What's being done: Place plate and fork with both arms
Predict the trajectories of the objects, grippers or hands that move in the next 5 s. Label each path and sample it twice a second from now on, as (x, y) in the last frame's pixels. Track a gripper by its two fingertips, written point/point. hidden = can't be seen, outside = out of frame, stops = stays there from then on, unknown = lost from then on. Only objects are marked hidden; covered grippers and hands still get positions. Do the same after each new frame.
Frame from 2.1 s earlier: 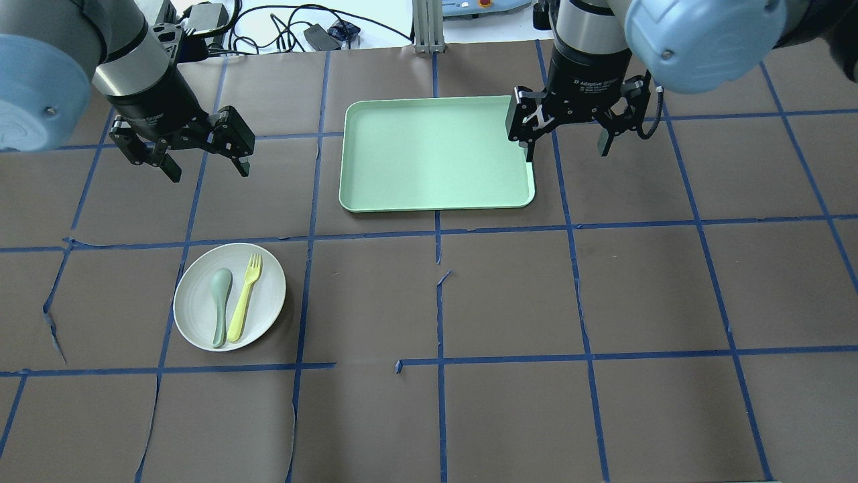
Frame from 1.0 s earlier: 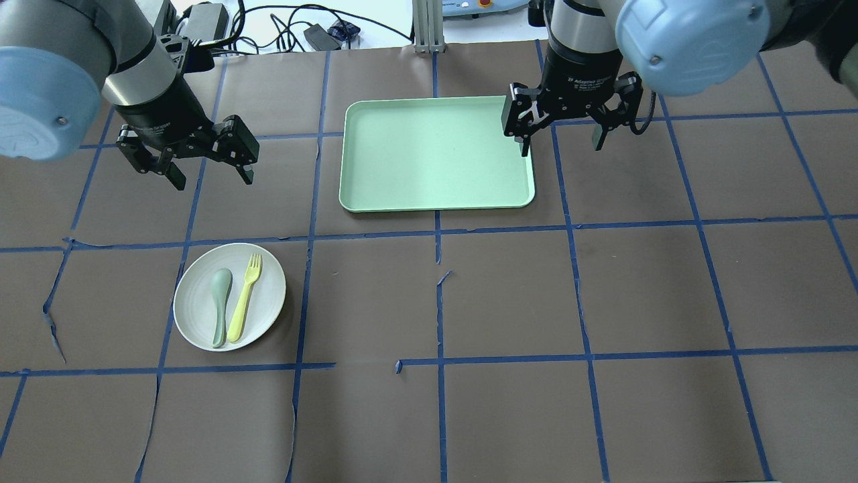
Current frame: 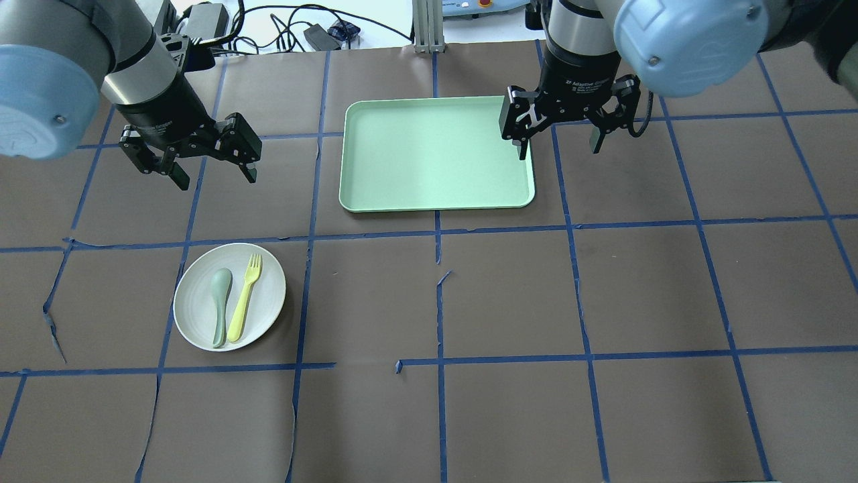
white round plate: (229, 297) (229, 297) (229, 297) (229, 297) (229, 297) (229, 297) (229, 297) (229, 297) (229, 297) (240, 263) (252, 229)
yellow fork: (244, 298) (244, 298) (244, 298) (244, 298) (244, 298) (244, 298) (244, 298) (244, 298) (244, 298) (257, 264) (272, 228)
pale green spoon: (220, 303) (220, 303) (220, 303) (220, 303) (220, 303) (220, 303) (220, 303) (220, 303) (220, 303) (237, 268) (254, 232)
robot's left gripper: (191, 186)/(252, 179) (205, 187)/(268, 180) (211, 187)/(273, 181) (183, 177)/(243, 169) (135, 204)/(190, 198) (127, 242)/(177, 231) (156, 280)/(201, 271) (169, 300)/(203, 295) (171, 305)/(192, 303) (180, 302)/(185, 302) (179, 260)/(182, 260)
robot's right gripper: (525, 154)/(591, 149) (520, 155)/(586, 150) (520, 156)/(586, 152) (521, 157)/(586, 153) (523, 156)/(588, 152) (522, 161)/(586, 157) (521, 168)/(584, 165) stops

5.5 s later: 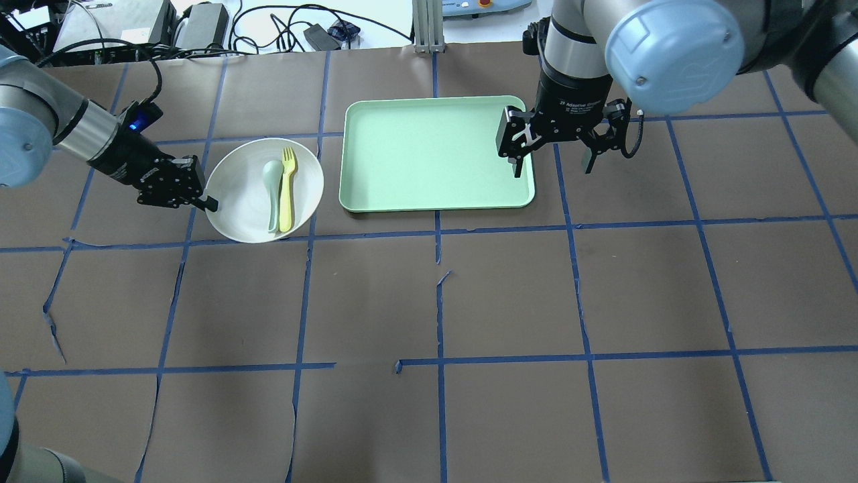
white round plate: (264, 190) (346, 147) (407, 131) (433, 134) (436, 140) stops
yellow fork: (287, 189) (364, 148) (422, 133) (447, 136) (450, 142) stops
pale green spoon: (273, 192) (350, 153) (408, 138) (433, 141) (436, 145) stops
robot's left gripper: (217, 208)/(219, 208) (299, 161)/(301, 160) (365, 145)/(367, 144) (390, 150)/(392, 149) (392, 155)/(394, 154) (373, 147)/(399, 139) (304, 144)/(350, 137) (250, 169)/(303, 162) (241, 197)/(296, 190) (241, 200)/(297, 194) (243, 208)/(298, 202)
robot's right gripper: (520, 172)/(583, 169) (523, 172)/(586, 168) (523, 174)/(586, 170) (523, 174)/(586, 170) (521, 173)/(584, 169) (516, 157)/(578, 153) (499, 123)/(553, 123) (482, 116)/(527, 119) (462, 124)/(493, 128) (449, 131)/(477, 135) (451, 140)/(472, 143)

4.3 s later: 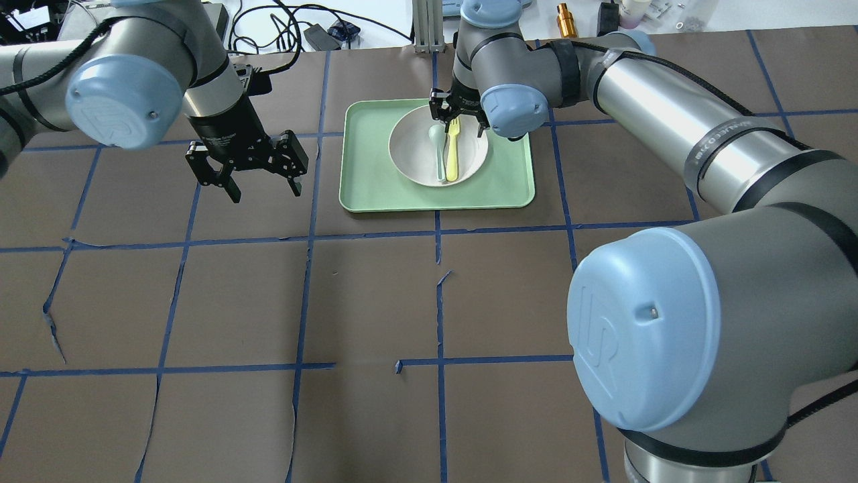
yellow fork: (453, 148) (453, 148) (453, 148) (453, 148) (453, 148) (453, 148) (463, 141) (476, 132) (489, 124) (510, 132) (506, 139)
robot's right gripper: (451, 128)/(480, 132) (451, 136)/(473, 139) (449, 145)/(470, 148) (445, 150)/(466, 153) (446, 150)/(468, 152) (448, 153)/(469, 155) (455, 154)/(460, 155) (456, 144)/(460, 145) (478, 125)/(482, 125) (508, 140)/(512, 140) (501, 146)/(505, 146)

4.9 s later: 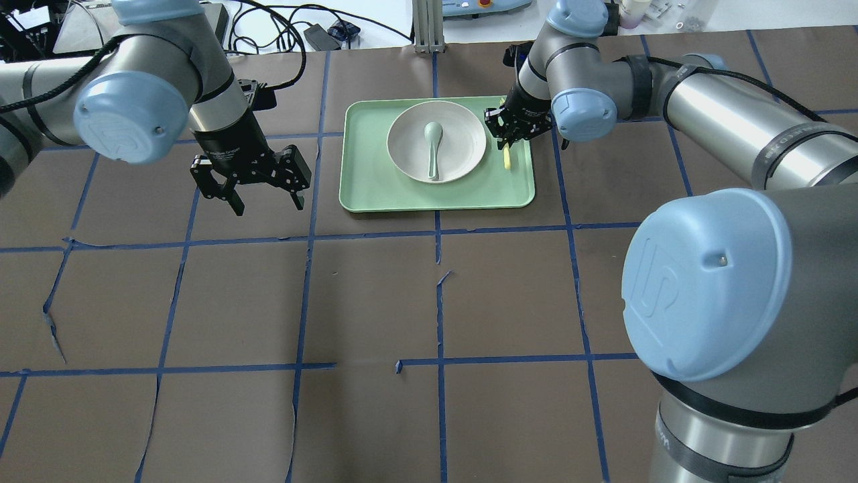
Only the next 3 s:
robot's left gripper: (244, 213)/(299, 207) (246, 218)/(301, 212) (248, 218)/(303, 212) (229, 200)/(287, 196) (212, 189)/(274, 185) (227, 186)/(288, 181) (227, 191)/(289, 187)
robot's right gripper: (503, 145)/(507, 145) (500, 147)/(515, 148) (511, 139)/(557, 138) (546, 136)/(603, 132) (546, 141)/(611, 136) (539, 144)/(604, 140) (538, 142)/(603, 139)

